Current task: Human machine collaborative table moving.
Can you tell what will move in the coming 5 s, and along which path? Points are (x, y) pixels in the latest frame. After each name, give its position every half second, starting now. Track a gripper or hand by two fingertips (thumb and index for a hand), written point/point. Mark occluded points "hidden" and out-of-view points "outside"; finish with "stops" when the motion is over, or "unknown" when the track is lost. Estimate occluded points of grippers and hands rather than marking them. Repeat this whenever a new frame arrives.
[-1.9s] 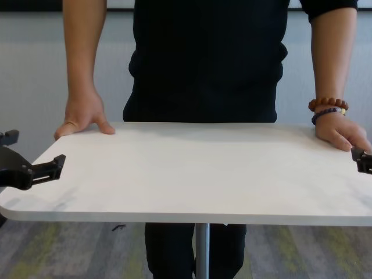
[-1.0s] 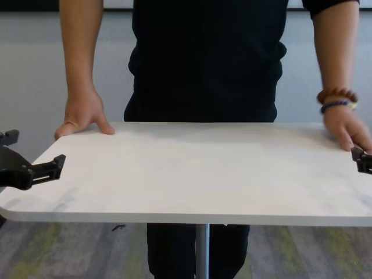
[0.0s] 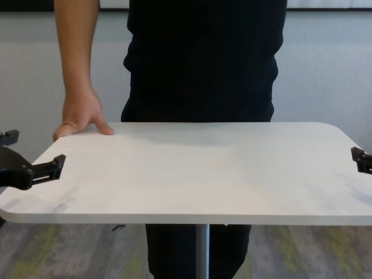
left gripper: (64, 156)/(17, 131) (64, 156)/(17, 131) (44, 171)/(9, 138) (24, 185)/(0, 145) (28, 229)/(0, 177) (56, 246)/(17, 192) (71, 253)/(34, 201) (71, 244)/(32, 196) (80, 242)/(47, 192) (85, 240)/(56, 189) (85, 240)/(56, 189)
right gripper: (353, 149)/(371, 128) (353, 149)/(371, 128) (341, 175)/(370, 139) (329, 202)/(367, 151) (342, 258)/(366, 195) (341, 273)/(360, 210) (340, 262)/(352, 198) (330, 255)/(337, 197) (320, 246)/(326, 189) (315, 239)/(320, 183) (313, 237)/(318, 181)
hand on the left: (111, 132)/(55, 140) (111, 133)/(55, 140) (111, 133)/(54, 141) (110, 133)/(54, 141) (110, 133)/(53, 142) (109, 134)/(52, 142) (109, 134)/(51, 144) (107, 134)/(49, 145) (107, 135)/(48, 145) (102, 135)/(47, 145) (91, 136)/(48, 144)
hand on the right: outside outside outside outside outside outside outside outside outside (308, 135)/(354, 140) (318, 135)/(353, 139)

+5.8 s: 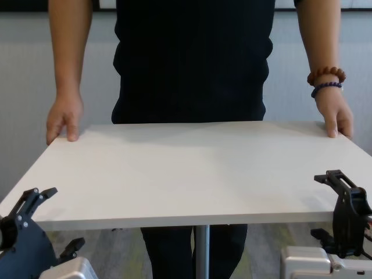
white pedestal table: (195, 177) (195, 177) (195, 177) (195, 178) (195, 178) (195, 178) (195, 178) (196, 177) (199, 176) (203, 178) (202, 179)
left gripper: (84, 240)/(56, 189) (83, 240)/(56, 189) (83, 239)/(56, 189) (83, 239)/(56, 189) (84, 239)/(56, 189) (84, 239)/(56, 189) (79, 237)/(47, 188) (74, 235)/(35, 184) (93, 239)/(60, 178) (91, 252)/(73, 192) (79, 277)/(74, 221)
right gripper: (312, 232)/(315, 178) (304, 231)/(307, 177) stops
hand on the left: (73, 138)/(49, 144) (73, 138)/(49, 144) (73, 138)/(49, 144) (71, 139)/(47, 145) (70, 140)/(46, 146) (70, 140)/(46, 146) (69, 140)/(45, 146) (66, 140)/(42, 147) (63, 138)/(39, 146) (75, 137)/(51, 145) (78, 138)/(54, 145)
hand on the right: (333, 135)/(350, 138) (333, 135)/(350, 138) (332, 135)/(350, 138) (331, 134)/(348, 137) (329, 134)/(346, 136) (329, 134)/(346, 136) (331, 134)/(348, 137) (334, 133)/(350, 138) (332, 133)/(349, 135) (339, 135)/(357, 138) (342, 137)/(361, 140)

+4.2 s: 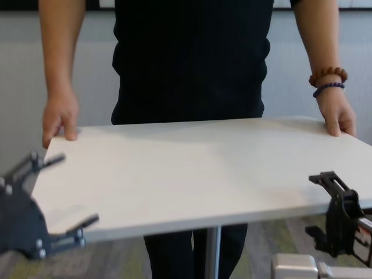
left gripper: (98, 217)/(65, 156) (87, 275)/(79, 216) (74, 278)/(71, 224) (61, 274)/(62, 218) (53, 271)/(58, 214) (71, 271)/(77, 216) (83, 265)/(92, 213) (89, 261)/(100, 211) (94, 259)/(105, 209) (99, 257)/(110, 208) (99, 254)/(109, 210)
hand on the left: (71, 138)/(46, 147) (77, 137)/(54, 144) (78, 138)/(55, 145) (78, 138)/(55, 145) (78, 138)/(55, 145) (79, 138)/(55, 145) (79, 138)/(55, 145) (73, 139)/(53, 147) (65, 139)/(50, 151) (56, 140)/(46, 155) (57, 140)/(48, 153)
hand on the right: (336, 134)/(353, 137) (341, 137)/(360, 139) (342, 138)/(362, 141) (342, 138)/(362, 141) (342, 138)/(363, 141) (342, 138)/(363, 141) (343, 138)/(363, 141) (343, 137)/(362, 140) (344, 136)/(360, 139) (345, 135)/(359, 138) (345, 133)/(357, 136)

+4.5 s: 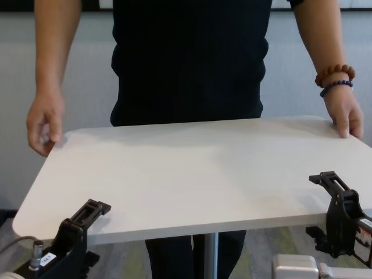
left gripper: (99, 257)/(110, 208) (99, 254)/(109, 210) (100, 252)/(108, 211) (100, 249)/(108, 213) (101, 244)/(108, 215) stops
right gripper: (306, 230)/(309, 178) (306, 228)/(309, 179) (306, 227)/(309, 180) (306, 226)/(309, 181) (309, 220)/(308, 189) (310, 217)/(308, 194) stops
hand on the left: (56, 140)/(46, 155) (57, 140)/(48, 153) (59, 140)/(49, 152) (60, 139)/(51, 151) (58, 139)/(50, 151) (58, 140)/(49, 150) (60, 141)/(49, 149) (63, 140)/(49, 148) (64, 139)/(49, 147) stops
hand on the right: (345, 135)/(359, 138) (345, 133)/(357, 136) (346, 131)/(355, 135) (346, 129)/(353, 133) (344, 130)/(353, 134) (343, 129)/(352, 134) (341, 129)/(352, 134) (341, 128)/(351, 133) stops

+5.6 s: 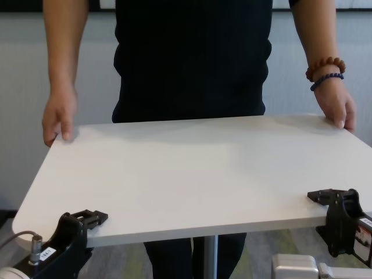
white pedestal table: (202, 180) (199, 175) (201, 166) (206, 158) (209, 149) (215, 143) (218, 140) (221, 139) (225, 143) stops
left gripper: (101, 242)/(108, 216) (102, 234)/(109, 208) (106, 221)/(113, 197) (115, 209)/(122, 185) (127, 194)/(134, 172) (138, 186)/(144, 164) (143, 184)/(149, 162) (150, 183)/(156, 162) (159, 186)/(164, 166) (162, 188)/(166, 169) (164, 192)/(169, 173)
right gripper: (310, 216)/(308, 195) (309, 210)/(308, 188) (309, 200)/(307, 178) (308, 192)/(306, 170) (302, 182)/(301, 160) (301, 174)/(299, 153) (302, 174)/(300, 152) (300, 173)/(298, 152) (294, 174)/(293, 154) (292, 177)/(291, 156) (291, 180)/(290, 159)
hand on the left: (66, 138)/(49, 145) (66, 134)/(46, 141) (68, 127)/(48, 134) (73, 118)/(53, 126) (79, 107)/(59, 117) (87, 98)/(66, 110) (91, 95)/(71, 106) (96, 97)/(76, 106) (103, 105)/(83, 113) (104, 104)/(83, 112) (106, 105)/(84, 114)
hand on the right: (341, 126)/(351, 131) (337, 123)/(347, 127) (339, 115)/(350, 120) (342, 109)/(354, 115) (346, 103)/(357, 109) (350, 98)/(361, 103) (350, 95)/(361, 102) (351, 95)/(362, 102) (353, 99)/(364, 104) (351, 99)/(362, 105) (350, 100)/(360, 106)

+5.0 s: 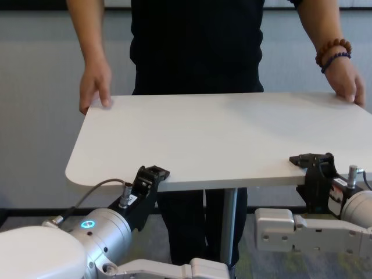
white pedestal table: (225, 146) (224, 151) (224, 155) (224, 156) (225, 156) (225, 156) (226, 155) (227, 155) (224, 153) stops
left gripper: (164, 192)/(169, 173) (166, 198)/(171, 180) (166, 202)/(171, 184) (167, 202)/(172, 184) (167, 201)/(172, 183) (167, 201)/(172, 181) (166, 205)/(173, 175) (164, 209)/(172, 166) (156, 208)/(161, 160) (149, 208)/(149, 153) (145, 166)/(132, 103)
right gripper: (291, 180)/(290, 159) (291, 188)/(290, 168) (290, 191)/(289, 171) (291, 192)/(290, 172) (291, 192)/(290, 172) (291, 193)/(290, 172) (289, 198)/(290, 171) (287, 208)/(290, 169) (286, 213)/(292, 168) (285, 219)/(294, 167) (283, 182)/(319, 134)
hand on the left: (106, 105)/(84, 114) (107, 107)/(84, 115) (107, 110)/(84, 118) (108, 112)/(85, 119) (109, 112)/(86, 119) (110, 112)/(86, 118) (111, 112)/(88, 118) (114, 115)/(91, 120) (112, 116)/(90, 121) (110, 117)/(90, 121) (110, 120)/(90, 123)
hand on the right: (350, 100)/(360, 106) (348, 107)/(358, 113) (347, 110)/(357, 116) (347, 113)/(358, 119) (348, 113)/(358, 119) (348, 114)/(359, 120) (350, 114)/(361, 120) (352, 114)/(364, 120) (345, 114)/(358, 119) (338, 113)/(352, 119) (339, 116)/(355, 120)

